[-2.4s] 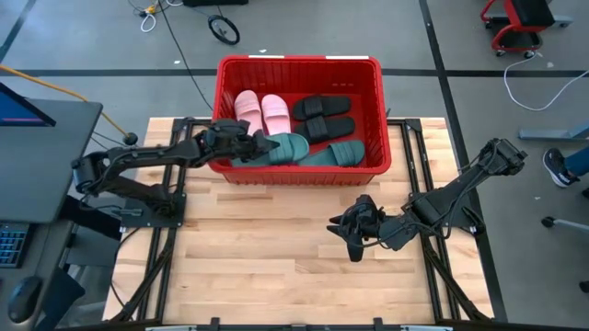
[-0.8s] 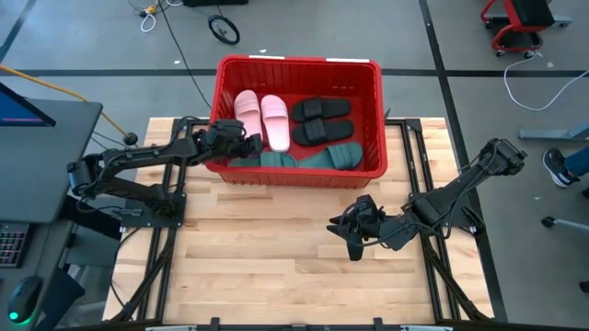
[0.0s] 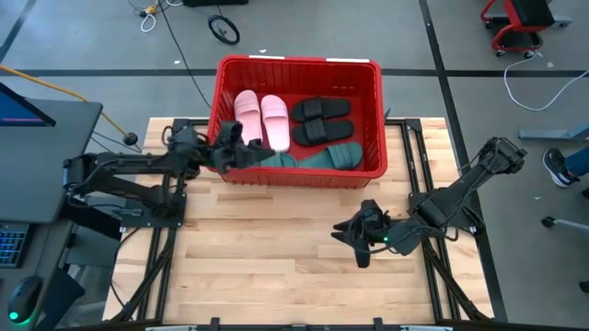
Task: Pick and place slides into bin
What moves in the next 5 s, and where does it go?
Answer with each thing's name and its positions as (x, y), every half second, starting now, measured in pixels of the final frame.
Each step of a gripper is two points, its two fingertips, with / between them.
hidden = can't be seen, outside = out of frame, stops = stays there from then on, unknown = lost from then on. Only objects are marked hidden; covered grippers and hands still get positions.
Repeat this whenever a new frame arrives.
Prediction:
robot's left gripper: (276, 151)/(273, 153) (229, 185)/(227, 186) (220, 227)/(218, 228) (161, 231)/(158, 232) (144, 220)/(141, 222) (117, 212)/(114, 213) (118, 208)/(115, 211) (144, 198)/(141, 201) (164, 206)/(162, 208) (189, 217)/(186, 220) (204, 220)/(202, 221)
robot's right gripper: (331, 234)/(333, 228) (356, 243)/(354, 236) (371, 239)/(366, 229) (386, 247)/(379, 236) (403, 242)/(394, 232) (405, 238)/(396, 229) (392, 214)/(386, 205) (413, 194)/(406, 184) (402, 196)/(396, 188) stops

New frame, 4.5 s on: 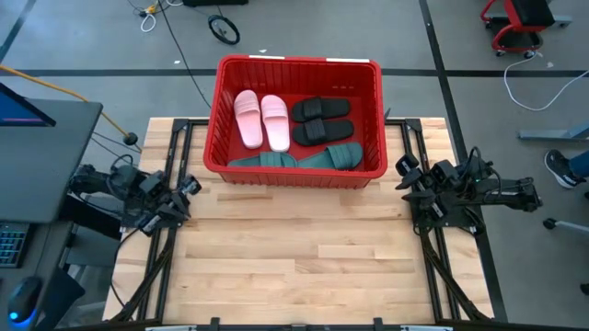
robot's left gripper: (189, 217)/(186, 220) (204, 220)/(202, 221) (221, 217)/(219, 219) stops
robot's right gripper: (401, 197)/(396, 188) (399, 197)/(394, 189) (385, 197)/(380, 189) (379, 195)/(375, 188) (374, 198)/(370, 191) (368, 204)/(365, 197) stops

